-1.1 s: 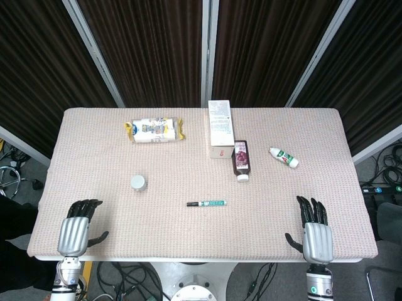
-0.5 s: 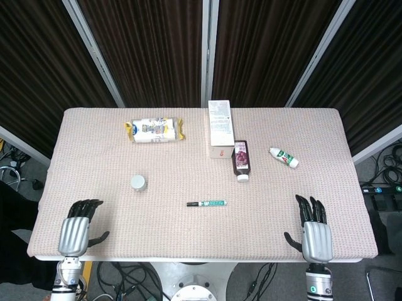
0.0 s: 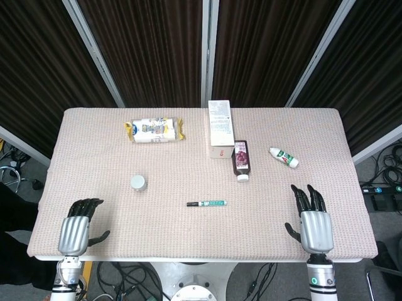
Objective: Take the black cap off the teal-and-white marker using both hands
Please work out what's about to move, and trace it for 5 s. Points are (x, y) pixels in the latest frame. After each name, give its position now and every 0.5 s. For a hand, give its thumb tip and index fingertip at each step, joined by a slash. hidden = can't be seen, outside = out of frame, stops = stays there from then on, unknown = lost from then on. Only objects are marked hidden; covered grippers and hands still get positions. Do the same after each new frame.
teal-and-white marker: (209, 203) (209, 203) (209, 203) (209, 203) (209, 203) (209, 203) (209, 205) (212, 201) (220, 187) (212, 173) (198, 165)
black marker cap: (192, 204) (192, 204) (192, 204) (192, 204) (192, 204) (192, 205) (193, 209) (197, 206) (203, 189) (195, 176) (181, 167)
left robot hand: (109, 232)/(103, 201) (111, 231)/(105, 200) (112, 227)/(107, 196) (113, 228)/(109, 198) (114, 228)/(110, 197) (114, 228)/(109, 198) (112, 231)/(109, 200) (114, 229)/(109, 198) (126, 214)/(124, 183) (134, 193)/(130, 165) (139, 178)/(136, 158)
right robot hand: (286, 224)/(292, 186) (257, 211)/(254, 201) (226, 203)/(220, 192) (218, 203)/(212, 191) (217, 204)/(211, 191) (216, 205)/(211, 192) (215, 206)/(210, 193) (219, 202)/(215, 187) (227, 187)/(225, 174) (220, 174)/(217, 160) (205, 166)/(203, 152)

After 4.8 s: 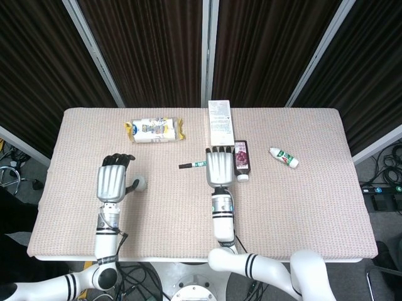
teal-and-white marker: (202, 164) (189, 166) (185, 166) (183, 166) (183, 166) (182, 167) (182, 167) (202, 177) (215, 190) (220, 191) (224, 187)
black marker cap: (185, 166) (172, 169) (168, 169) (166, 169) (166, 169) (165, 169) (162, 170) (155, 182) (153, 195) stops
left robot hand: (138, 181)/(134, 158) (143, 174)/(140, 158) (155, 175)/(153, 159) (161, 175)/(159, 162) (163, 174)/(161, 163) (164, 172)/(164, 166) (162, 172)/(161, 167) (154, 184)/(153, 179) (152, 197)/(150, 192) (149, 203)/(147, 189) (124, 211)/(118, 191)
right robot hand: (210, 165)/(208, 151) (196, 167)/(194, 153) (192, 167)/(189, 153) (190, 167)/(187, 153) (190, 167)/(187, 153) (189, 168)/(186, 154) (188, 168)/(185, 154) (210, 178)/(207, 166) (224, 192)/(221, 180) (225, 200)/(223, 179) (247, 212)/(246, 184)

